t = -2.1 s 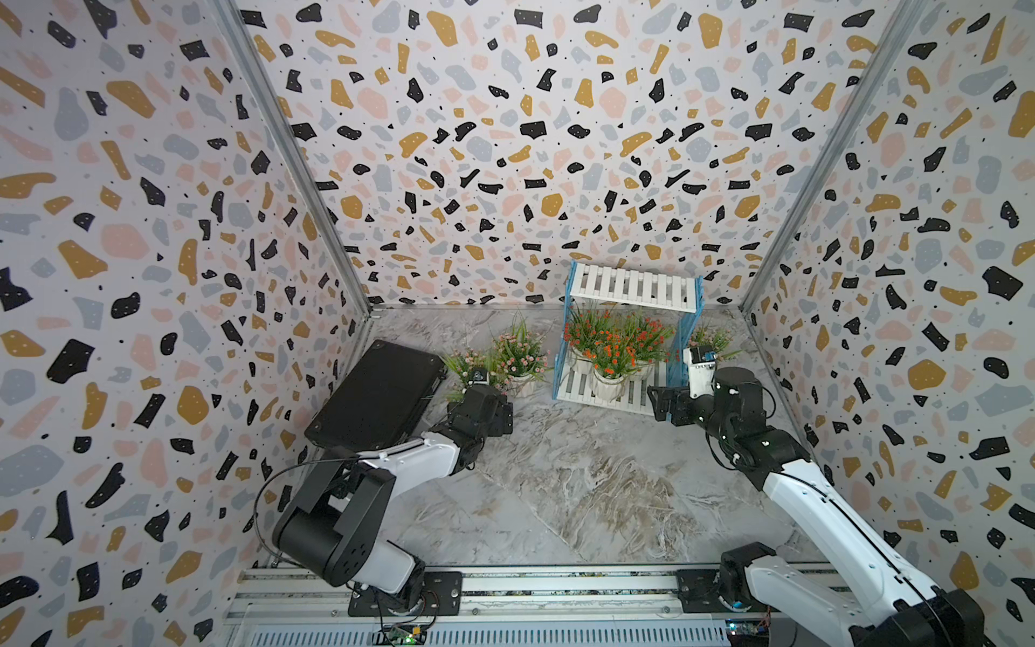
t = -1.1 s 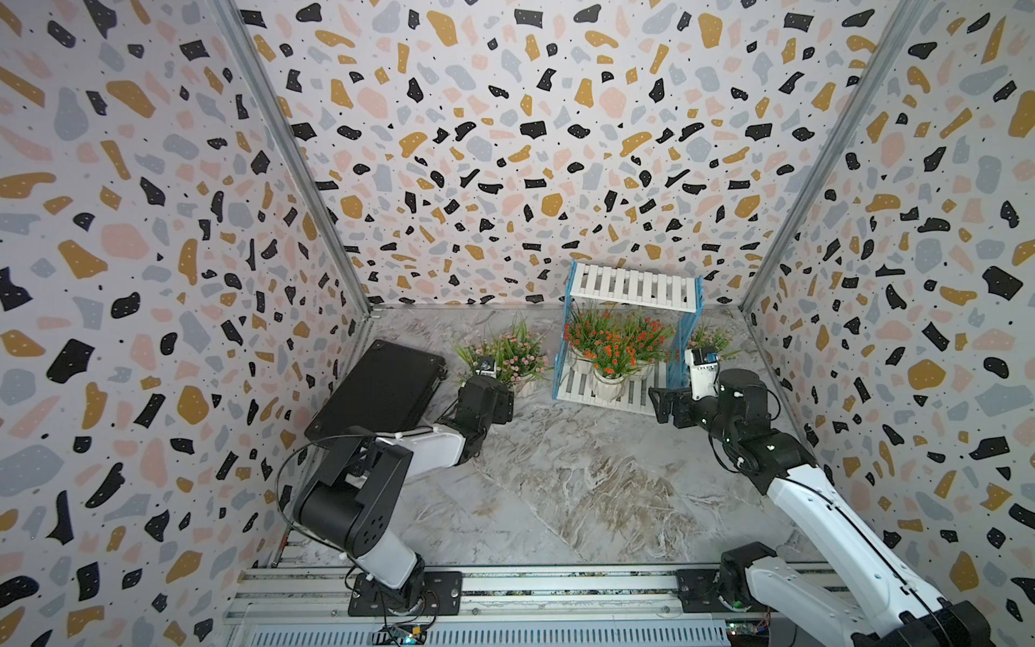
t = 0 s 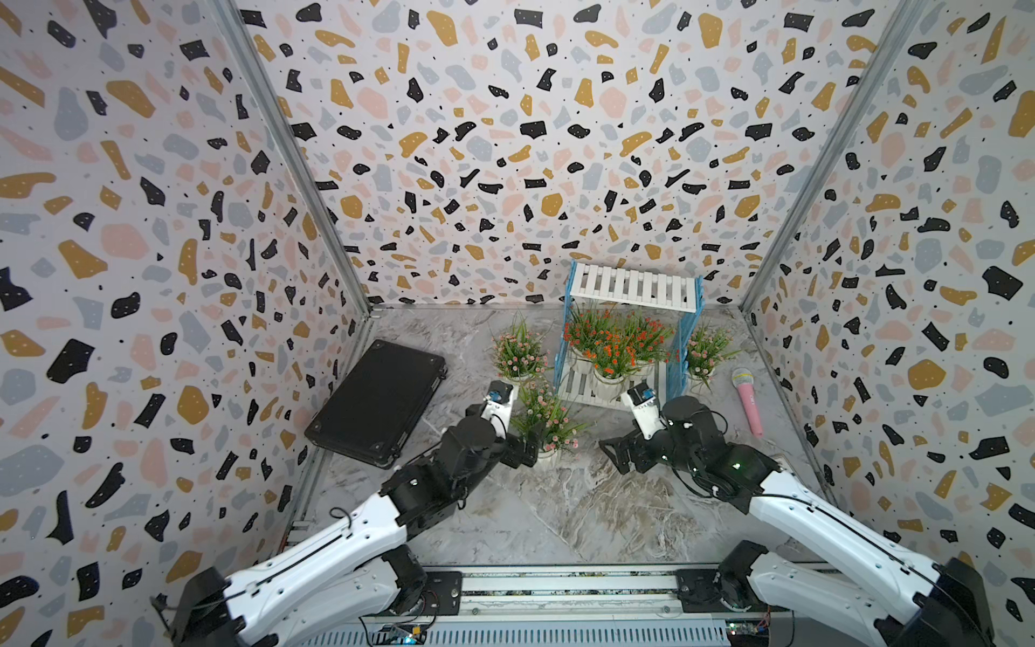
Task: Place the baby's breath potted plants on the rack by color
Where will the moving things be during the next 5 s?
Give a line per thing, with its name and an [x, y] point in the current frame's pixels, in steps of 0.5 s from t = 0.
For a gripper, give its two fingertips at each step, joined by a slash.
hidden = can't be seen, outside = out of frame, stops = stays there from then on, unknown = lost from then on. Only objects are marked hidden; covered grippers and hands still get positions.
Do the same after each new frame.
pink baby's breath plant with tall green leaves in white pot: [547, 424] [542, 424] [532, 421] [532, 402] [550, 367] [593, 302] [653, 245] [682, 244] stops
robot's left gripper: [501, 406]/[544, 423] [462, 414]/[504, 417] [468, 415]/[508, 418] [468, 415]/[508, 418] [466, 415]/[506, 417] [466, 416]/[507, 418] [471, 417]/[510, 419] [477, 417]/[516, 421] [481, 416]/[520, 421] stops
robot's right gripper: [599, 442]/[630, 423] [548, 473]/[574, 445] [519, 450]/[546, 424] [508, 436]/[533, 414] [528, 428]/[554, 404] [581, 312]/[616, 295] [634, 264]/[671, 256] [663, 252]/[700, 247] [662, 257]/[704, 252] [670, 245]/[715, 239] [688, 250]/[735, 243]

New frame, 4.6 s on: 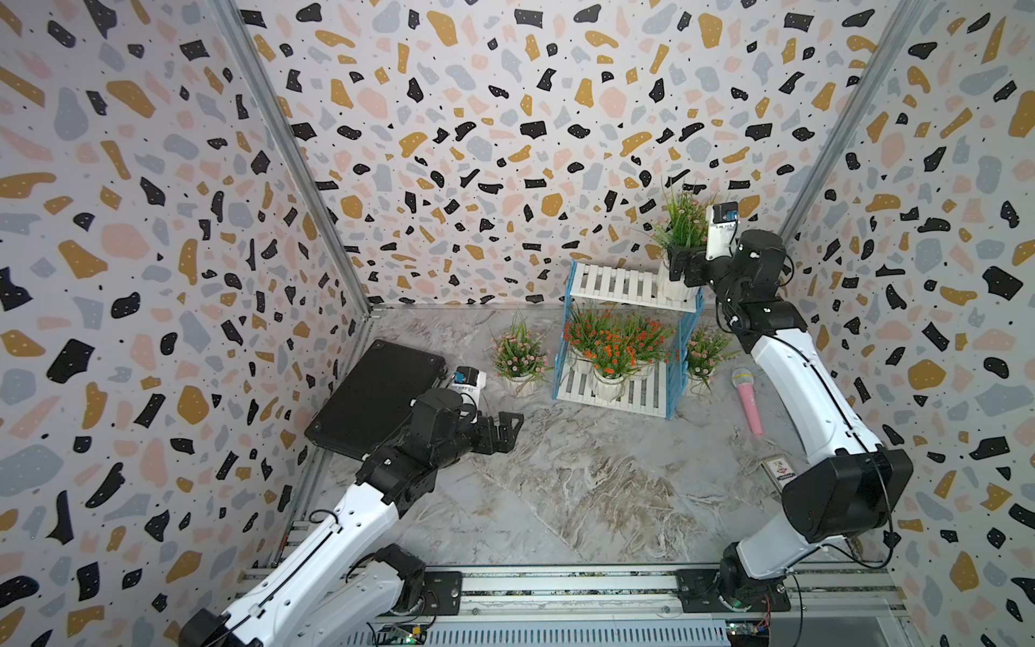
bushy pink baby's breath plant in white pot: [517, 354] [517, 354] [517, 354] [522, 351] [527, 348] [526, 346] [523, 346] [529, 341] [530, 336] [534, 328] [535, 328]
robot's left gripper: [483, 414]/[522, 418] [485, 413]/[525, 415] [493, 398]/[531, 404] [505, 367]/[541, 374] [504, 365]/[538, 371] [507, 370]/[532, 373] [502, 377]/[538, 385] [512, 354]/[546, 362] [514, 348]/[546, 357] [515, 338]/[547, 348] [522, 338]/[548, 348]
robot's right gripper: [670, 244]/[715, 238] [696, 260]/[743, 253] [670, 335]/[705, 327] [670, 343]/[705, 334] [671, 349]/[706, 339] stops

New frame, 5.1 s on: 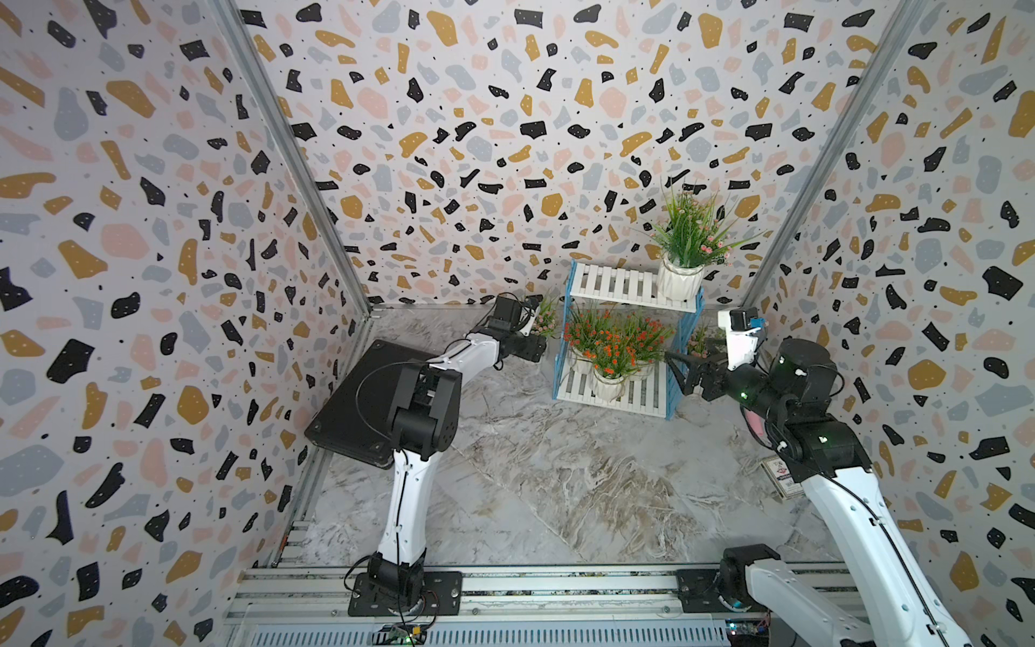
bushy pink baby's breath plant in white pot: [535, 328] [529, 341] [517, 356] [514, 359] [515, 359] [517, 360] [521, 361] [528, 356] [533, 349] [538, 343] [540, 343]
robot's left gripper: [522, 338]/[547, 348] [514, 354]/[539, 364] [504, 389]/[527, 396] [495, 424]/[529, 434] [480, 409]/[519, 412] [490, 376]/[525, 383] [504, 367]/[536, 379] [513, 359]/[543, 372] [518, 358]/[547, 371] [526, 341]/[556, 354] [532, 346]/[555, 357]
robot's right gripper: [666, 354]/[703, 341] [666, 355]/[702, 342] [657, 366]/[690, 353] [628, 392]/[658, 373] [612, 400]/[641, 382] [610, 399]/[638, 380] stops

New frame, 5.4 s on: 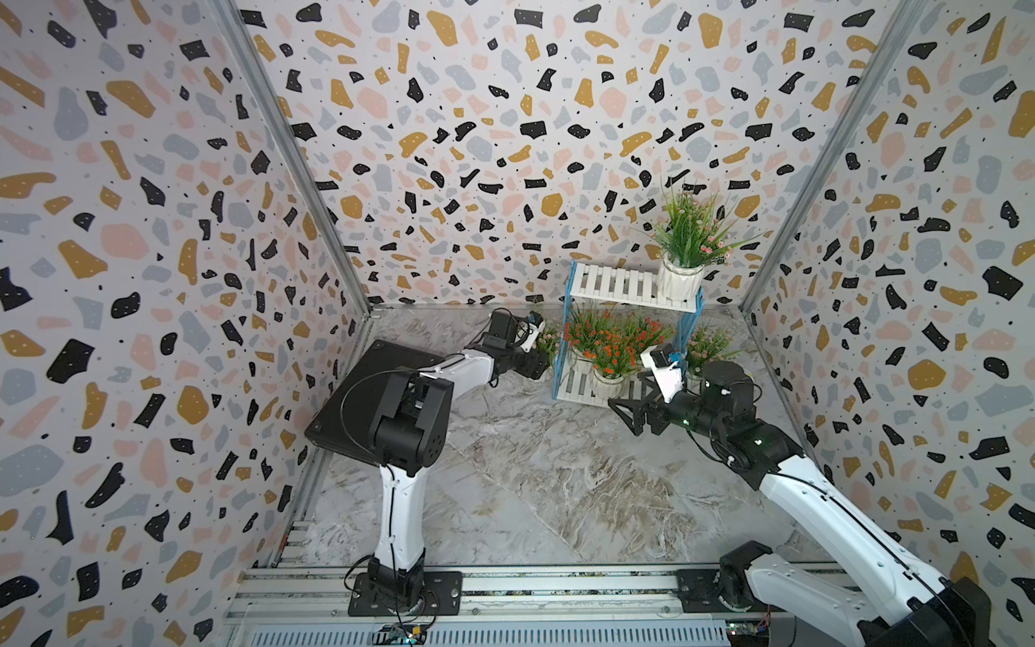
bushy pink baby's breath plant in white pot: [537, 349] [519, 385] [527, 424] [527, 435] [524, 432] [522, 430] [516, 425] [532, 421] [549, 412] [557, 352] [588, 268]
robot's left gripper: [528, 351]/[551, 364] [502, 387]/[529, 396] [509, 427]/[538, 439] [497, 437]/[536, 453] [477, 425]/[520, 438] [464, 430]/[509, 442] [461, 429]/[506, 440] stops
robot's right gripper: [609, 400]/[636, 375] [606, 402]/[633, 378] [574, 438]/[596, 411] [558, 456]/[579, 428] [535, 472]/[553, 441] [514, 456]/[534, 425] [498, 442]/[518, 411] [508, 440]/[527, 414] [528, 424]/[551, 397] [543, 365]/[574, 342] [573, 276]/[609, 262]

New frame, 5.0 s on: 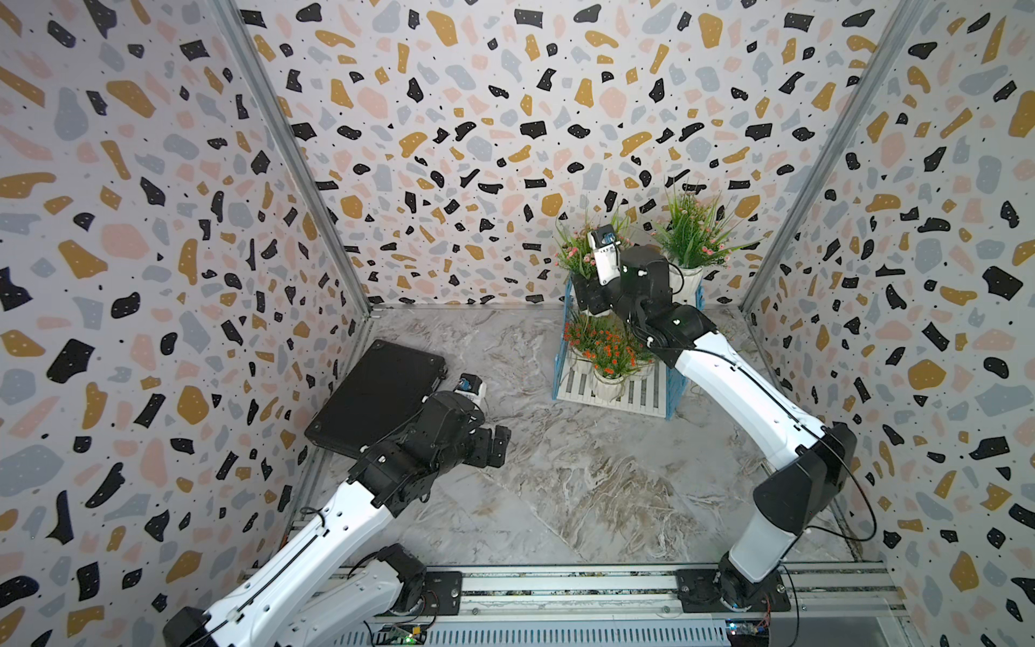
bushy pink baby's breath plant in white pot: [590, 262] [600, 249] stops
robot's right gripper: [575, 273]/[611, 260] [590, 255]/[625, 243] [590, 251]/[624, 241] [582, 247]/[615, 238] [579, 247]/[611, 239] [576, 248]/[608, 240] [571, 251]/[608, 240] [573, 252]/[611, 240] [576, 252]/[615, 238] [604, 259]/[646, 244] [654, 301]/[700, 295]

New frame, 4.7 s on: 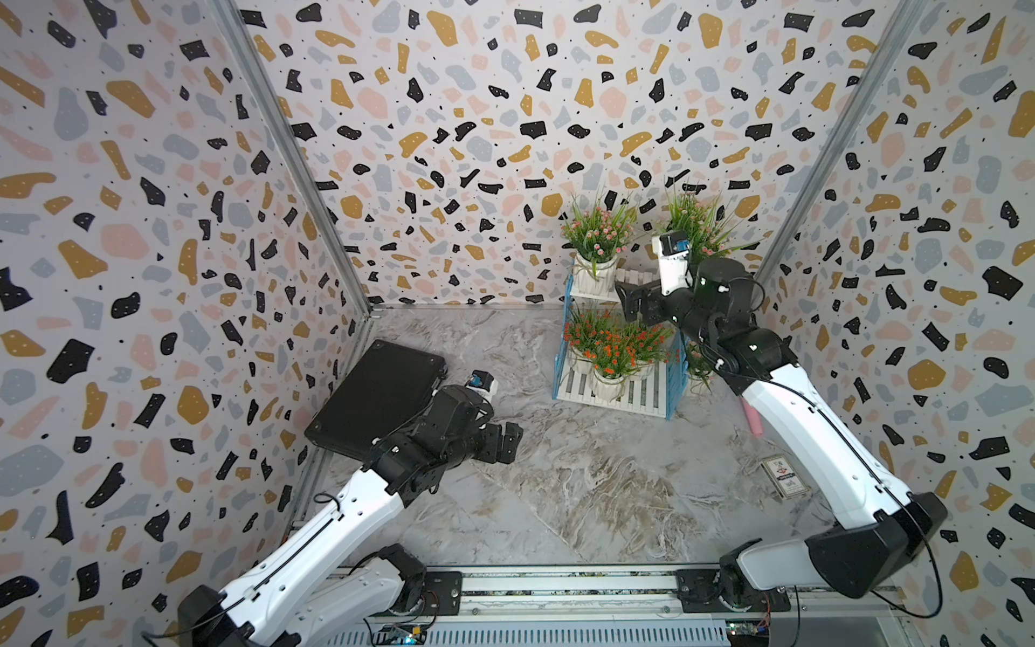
pink baby's breath plant with tall green leaves in white pot: [687, 247] [687, 247] [687, 247] [687, 247] [687, 247] [687, 247] [685, 247] [669, 245] [650, 243] [642, 243] [639, 243]
robot's right gripper: [618, 280]/[662, 267] [661, 297]/[705, 292] [666, 282]/[706, 277] [664, 262]/[704, 255] [660, 257]/[700, 249] [661, 258]/[695, 251] [661, 257]/[695, 251] [650, 260]/[682, 253] [627, 258]/[659, 248] [620, 259]/[651, 250] [615, 258]/[651, 246]

